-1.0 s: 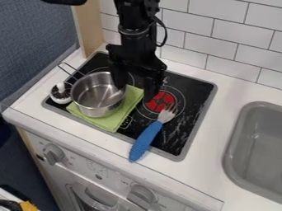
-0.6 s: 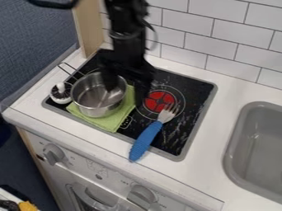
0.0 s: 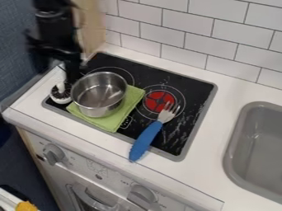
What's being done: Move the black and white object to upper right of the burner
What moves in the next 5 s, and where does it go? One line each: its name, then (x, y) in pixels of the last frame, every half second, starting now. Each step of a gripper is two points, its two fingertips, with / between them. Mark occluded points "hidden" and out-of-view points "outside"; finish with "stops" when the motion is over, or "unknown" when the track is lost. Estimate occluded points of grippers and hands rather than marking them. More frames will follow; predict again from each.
black and white toy mushroom: (62, 93) (62, 93) (62, 93) (62, 93) (62, 94) (83, 81) (117, 57) (189, 74) (209, 88) (207, 90) (204, 91)
black robot gripper: (41, 73)/(73, 84) (29, 80)/(59, 91) (35, 83)/(64, 94) (44, 86)/(66, 95) (53, 91)/(66, 95) (77, 78)/(86, 81) (111, 55)/(120, 58) (184, 71)/(194, 74) (204, 86)/(213, 89) (198, 81)/(215, 88) (193, 76)/(217, 87)

